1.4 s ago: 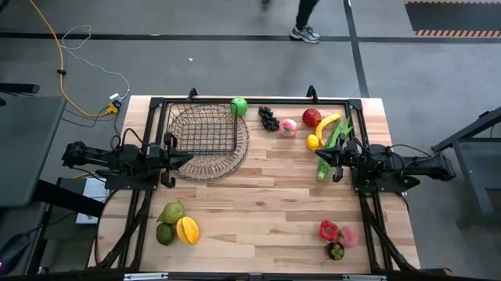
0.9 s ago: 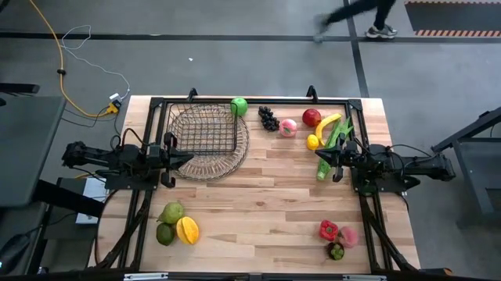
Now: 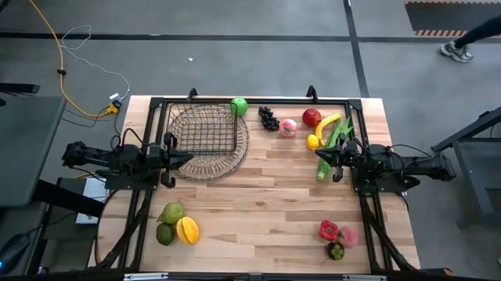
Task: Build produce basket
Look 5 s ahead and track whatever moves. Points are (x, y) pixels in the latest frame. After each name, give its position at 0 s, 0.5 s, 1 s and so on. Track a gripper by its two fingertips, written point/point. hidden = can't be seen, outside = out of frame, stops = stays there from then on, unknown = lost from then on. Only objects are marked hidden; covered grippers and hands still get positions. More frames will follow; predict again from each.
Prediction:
robot's left gripper: (193, 157)/(193, 157) (193, 157)/(193, 157) (193, 157)/(193, 157) (187, 150)/(187, 151) (198, 142)/(198, 151) (206, 139)/(208, 153) stops
robot's right gripper: (315, 152)/(315, 152) (315, 152)/(315, 152) (315, 152)/(315, 152) (315, 152)/(315, 152) (315, 152)/(315, 152) (315, 152)/(315, 152) (315, 152)/(315, 152) (315, 152)/(315, 152) (315, 152)/(315, 152) (315, 152)/(315, 152) (323, 140)/(323, 140)

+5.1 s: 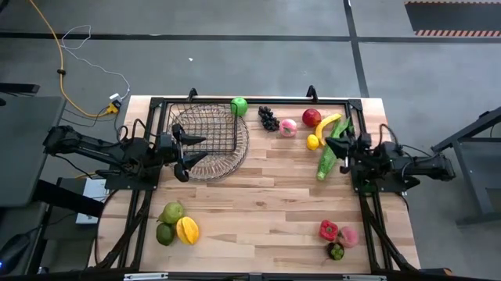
robot's right gripper: (325, 138)/(325, 138) (313, 142)/(316, 136) (333, 158)/(344, 155) (328, 152)/(340, 152) (326, 151)/(337, 149) (323, 148)/(342, 146) (325, 145)/(344, 145) (322, 147)/(341, 146) (321, 148)/(339, 150) (323, 150)/(341, 153) (325, 152)/(342, 155)

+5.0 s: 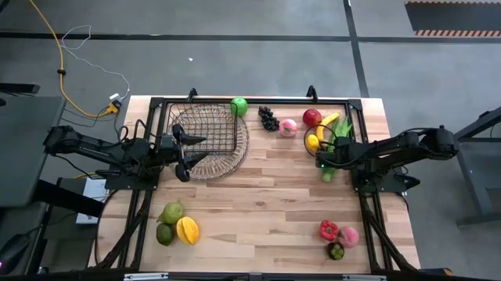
green leafy vegetable: (334, 148) (334, 148) (335, 147) (329, 141) (313, 131) (300, 127) (288, 130) (270, 142) (252, 154) (242, 162) (243, 163)
robot's left gripper: (206, 139)/(208, 153) (206, 139)/(208, 153) (206, 139)/(208, 153) (206, 139)/(208, 153) (206, 139)/(208, 153) (206, 138)/(207, 151) (224, 145)/(225, 158) (248, 154)/(249, 172) (249, 155)/(250, 176) (253, 160)/(253, 180) (262, 159)/(263, 179)
robot's right gripper: (325, 152)/(342, 155) (325, 153)/(342, 155) (328, 155)/(339, 156) (326, 148)/(335, 146) (303, 137)/(311, 132) (289, 140)/(295, 134) (283, 146)/(286, 137) (263, 160)/(264, 150) (250, 175)/(249, 164) (246, 181)/(244, 170) (246, 183)/(244, 172)

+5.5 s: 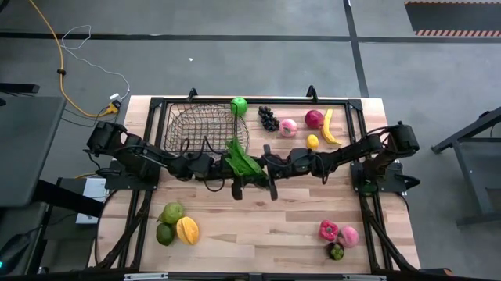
green leafy vegetable: (245, 164) (237, 156) (212, 137) (204, 103) (211, 103) (217, 111) stops
robot's left gripper: (262, 160)/(263, 171) (252, 156)/(253, 158) (226, 134)/(226, 135) (206, 93)/(206, 94) (212, 103)/(212, 104) (214, 108)/(214, 109) (215, 108)/(216, 111) (213, 105)/(215, 115) (218, 101)/(222, 114) (221, 105)/(226, 118) (225, 100)/(231, 112)
robot's right gripper: (245, 181)/(244, 171) (251, 176)/(251, 162) (267, 164)/(269, 151) (271, 163)/(273, 149) stops

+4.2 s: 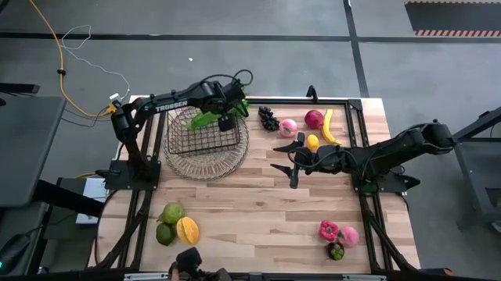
robot's left gripper: (221, 103)/(226, 116) (221, 104)/(226, 116) (231, 96)/(237, 108) (224, 127)/(224, 142) (218, 140)/(219, 156) stops
robot's right gripper: (271, 164)/(274, 150) (271, 164)/(273, 151) (271, 164)/(273, 151) (271, 165)/(274, 152) (271, 160)/(275, 146) (273, 156)/(277, 144) (291, 140)/(299, 130) (297, 130)/(306, 125) (298, 130)/(307, 126) (302, 133)/(311, 130) (301, 137)/(312, 134)

